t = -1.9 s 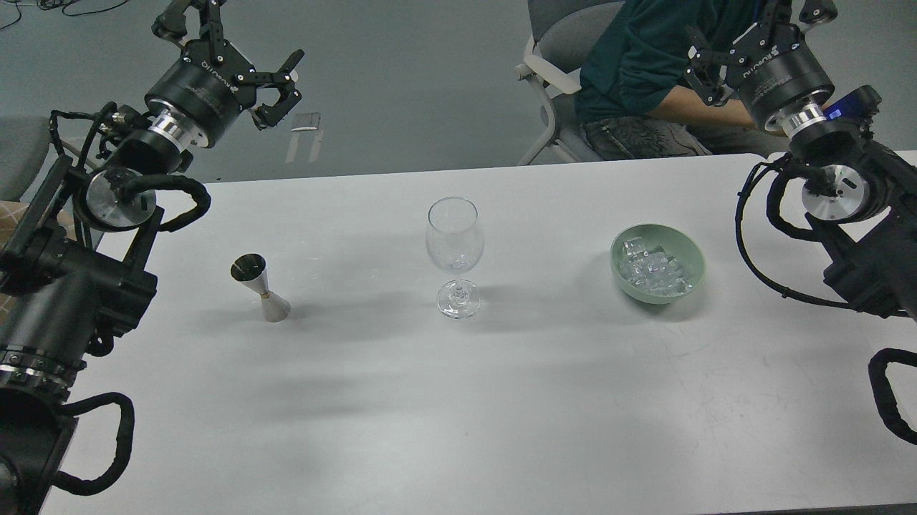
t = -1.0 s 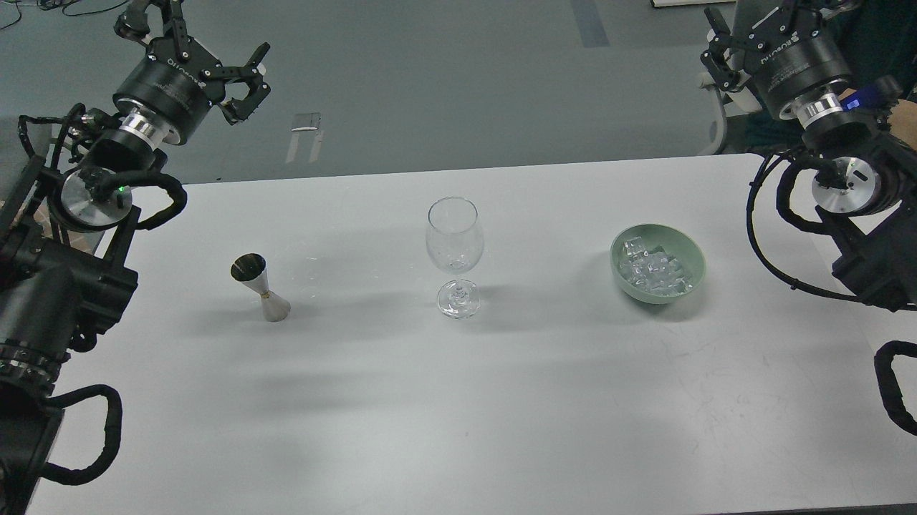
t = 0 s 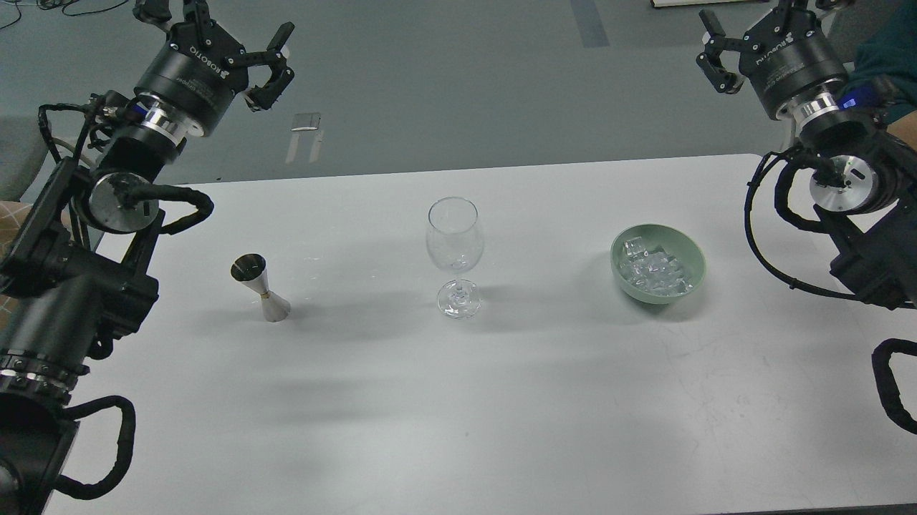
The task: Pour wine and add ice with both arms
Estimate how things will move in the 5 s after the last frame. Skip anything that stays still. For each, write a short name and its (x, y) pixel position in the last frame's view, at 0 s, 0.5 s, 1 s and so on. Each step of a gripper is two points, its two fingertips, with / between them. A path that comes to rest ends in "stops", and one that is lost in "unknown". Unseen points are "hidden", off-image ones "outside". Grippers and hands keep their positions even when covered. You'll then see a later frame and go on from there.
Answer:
robot's left gripper: outside/(285, 23) outside/(284, 15) outside/(250, 12) (104, 71)/(188, 127) (100, 241)/(181, 273) (174, 308)/(243, 332) (193, 297)/(260, 315) (216, 296)/(277, 314) (221, 284)/(281, 300) (232, 269)/(290, 284) (237, 265)/(289, 277)

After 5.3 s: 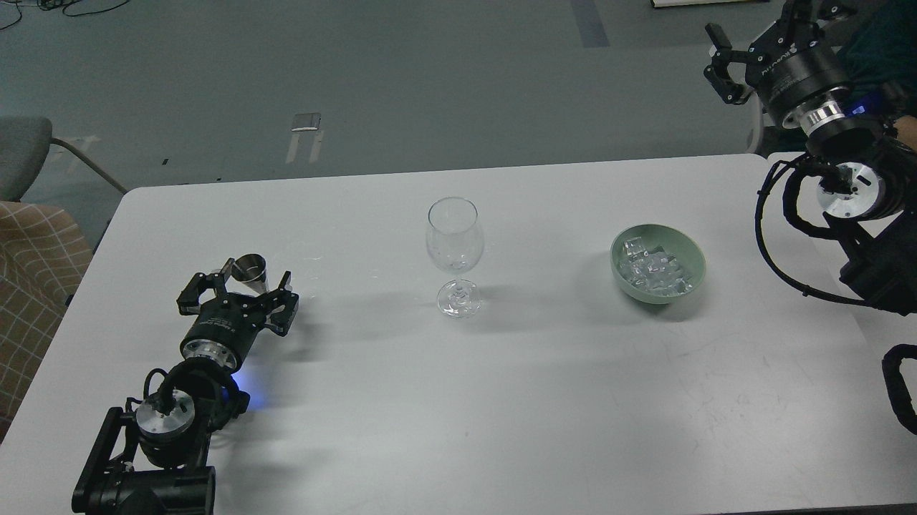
steel jigger: (262, 288) (258, 285) (255, 281) (252, 278) (244, 252) (236, 226) (279, 200) (325, 185) (360, 194) (370, 199) (378, 204)
robot's left gripper: (240, 261)/(280, 270) (242, 259)/(277, 266) (251, 264)/(274, 270) (251, 260)/(264, 262) (248, 250)/(255, 251) (244, 212)/(245, 212) (278, 181)/(280, 182) (337, 175)/(340, 176) (382, 185)/(385, 186) (382, 189)/(385, 191) (392, 191)/(395, 193)

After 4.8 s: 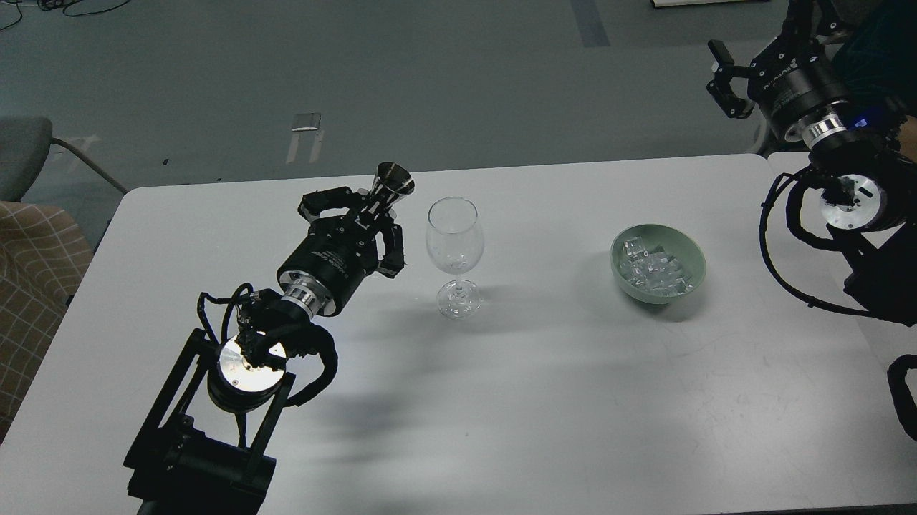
steel jigger: (372, 200) (387, 210) (388, 210) (390, 210) (388, 210) (394, 207) (393, 203) (394, 203) (391, 202) (393, 203) (398, 206)
robot's left gripper: (383, 188)/(386, 190) (402, 198)/(404, 200) (398, 195)/(400, 197) (401, 198)/(404, 201) (397, 198)/(399, 201) (404, 195)/(406, 198) (401, 190)/(403, 193) (403, 189)/(405, 192) (398, 186)/(400, 189) (396, 185)/(398, 188) (405, 188)/(407, 192)

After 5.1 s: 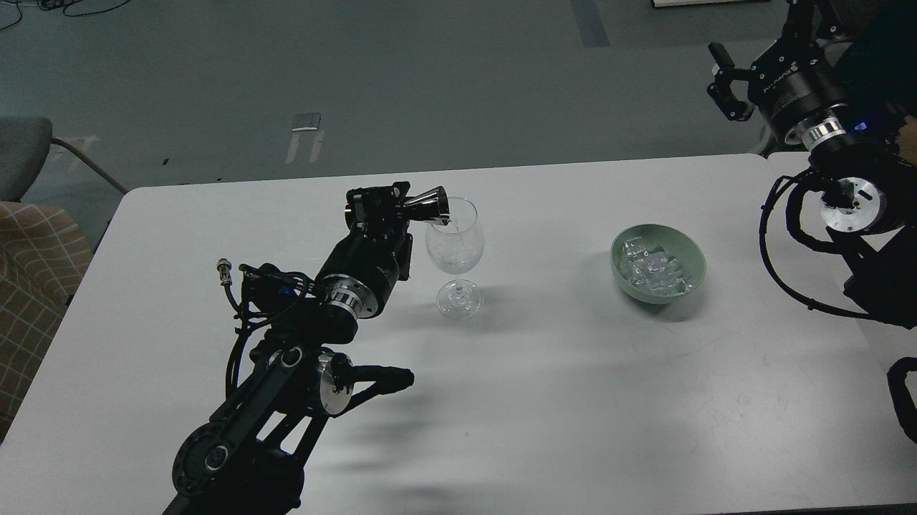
steel jigger: (398, 206) (395, 202) (392, 193) (391, 188) (395, 189) (393, 188) (396, 190) (373, 181) (314, 154) (286, 194) (273, 259)
robot's left gripper: (405, 188)/(407, 192) (400, 185)/(401, 189) (400, 170)/(401, 174) (401, 162)/(402, 167) (403, 161)/(403, 166) (404, 161)/(403, 165) (405, 162)/(403, 167) (376, 158)/(378, 164) (319, 141)/(327, 147) (269, 179)/(293, 189) (260, 231)/(286, 240)

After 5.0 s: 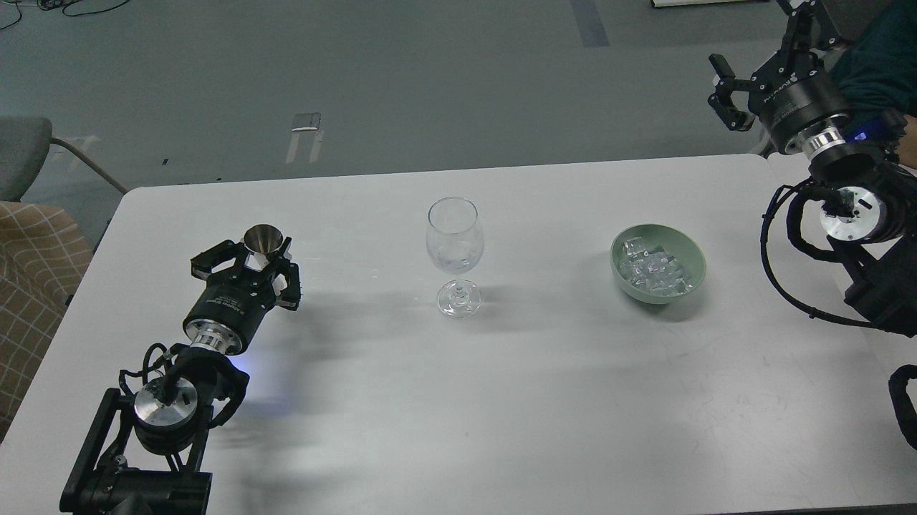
steel jigger: (272, 260) (277, 273) (277, 277) stops
robot's left gripper: (260, 231)/(286, 241) (261, 242)/(290, 252) (259, 242)/(291, 254) (258, 242)/(291, 254) (256, 242)/(293, 256) (245, 241)/(303, 263) (241, 240)/(300, 263) (216, 255)/(277, 280) (115, 256)/(187, 279) outside/(42, 130) (144, 2)/(191, 64)
robot's right gripper: outside/(717, 58) outside/(717, 59) (775, 2)/(717, 61) (774, 4)/(716, 63) (774, 4)/(716, 63) (775, 4)/(716, 63) (775, 3)/(717, 62) (782, 1)/(723, 60) outside/(737, 55) outside/(745, 54) outside/(755, 58)

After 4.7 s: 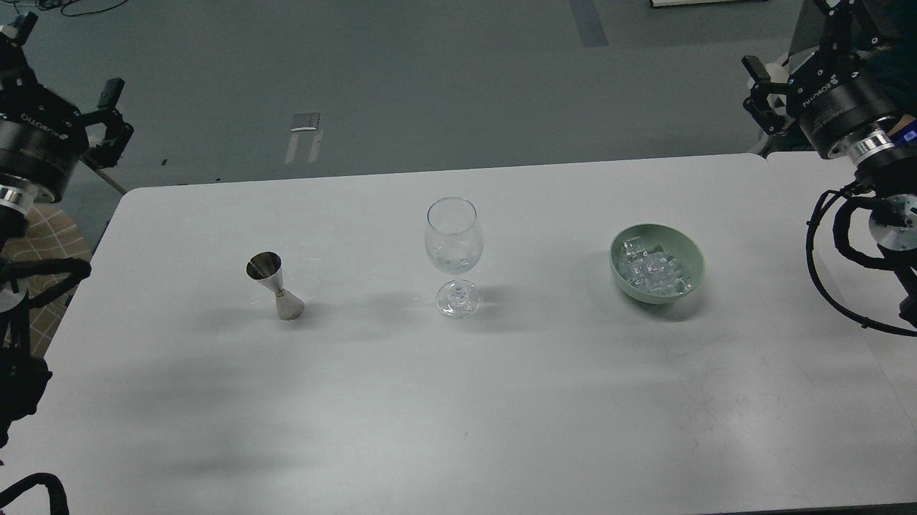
robot's left gripper: (49, 13)/(121, 72) (173, 22)/(214, 83) (229, 34)/(271, 91) (243, 34)/(283, 92) (246, 31)/(286, 88) stops
robot's right gripper: outside/(750, 60) outside/(742, 65) (752, 32)/(739, 92) (732, 131)/(772, 138) (693, 237)/(734, 222) (665, 258)/(691, 250) (644, 261)/(671, 253) (645, 263)/(671, 255) (641, 264)/(663, 257) (643, 267)/(663, 261) (652, 265)/(652, 265)

